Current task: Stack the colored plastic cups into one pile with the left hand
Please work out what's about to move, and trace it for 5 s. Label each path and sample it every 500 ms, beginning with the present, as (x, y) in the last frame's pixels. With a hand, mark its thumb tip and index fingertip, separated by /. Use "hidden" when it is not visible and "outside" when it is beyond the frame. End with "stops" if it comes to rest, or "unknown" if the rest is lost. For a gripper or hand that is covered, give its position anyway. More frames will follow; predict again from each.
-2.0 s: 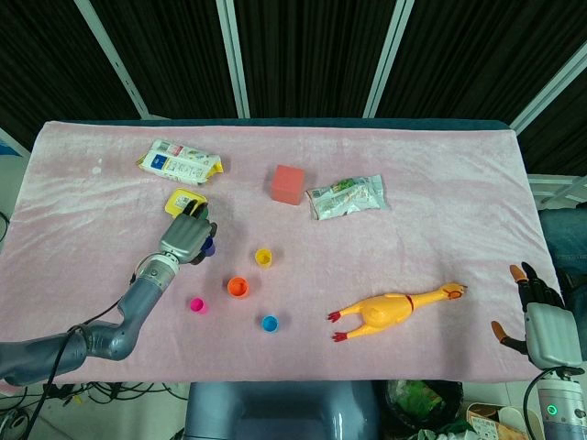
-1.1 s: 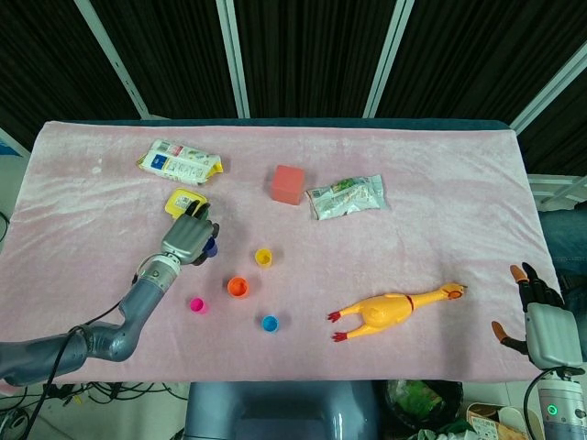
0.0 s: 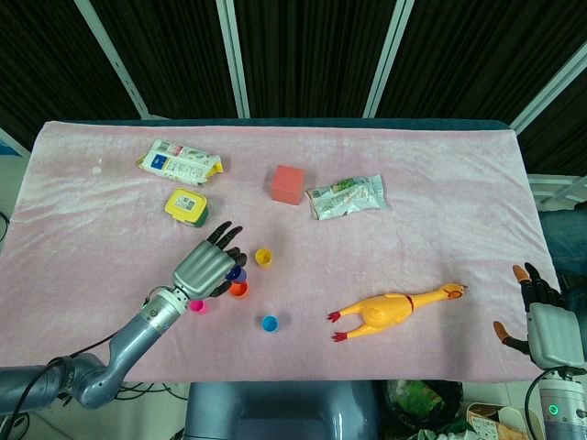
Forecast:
dark purple plastic cup: (237, 274) (238, 283) stops
yellow plastic cup: (263, 258) (263, 258) (263, 258) (263, 258) (263, 258) (263, 258) (267, 255) (249, 251) (233, 274) (241, 280) (239, 285)
left robot hand: (230, 282)/(242, 264) (232, 291)/(245, 273) (233, 289)/(250, 266) (236, 282)/(268, 237) (250, 270)/(276, 230) (255, 267)/(274, 241) (260, 259)/(272, 244) (241, 258)/(254, 240) (224, 279)/(238, 264) (233, 286)/(246, 269) (228, 308)/(266, 262)

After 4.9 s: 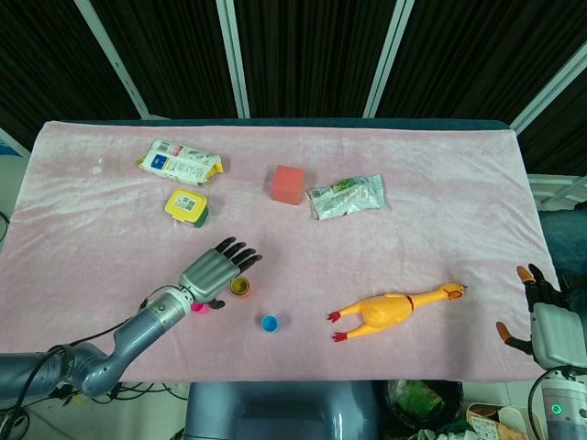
light blue plastic cup: (270, 324) (270, 324) (270, 324) (270, 321) (270, 309) (247, 283) (237, 280) (237, 283) stops
left robot hand: (225, 303)/(262, 257) (240, 326)/(282, 283) (248, 341)/(286, 311) (261, 328)/(282, 312) (263, 313)/(279, 300) (239, 289)/(252, 274) (229, 285)/(241, 270) (227, 289)/(243, 269) (223, 297)/(252, 259) (180, 320)/(207, 280) (188, 315)/(207, 290)

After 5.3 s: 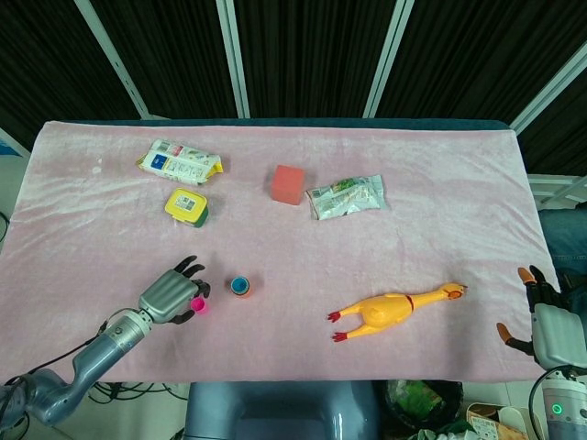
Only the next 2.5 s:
pink plastic cup: (199, 305) (204, 297) (222, 283) (238, 282) stops
left robot hand: (194, 312)/(206, 296) (198, 305)/(210, 291) (215, 290)/(227, 276) (232, 288)/(245, 274) (227, 293)/(249, 263) (218, 300)/(253, 247)

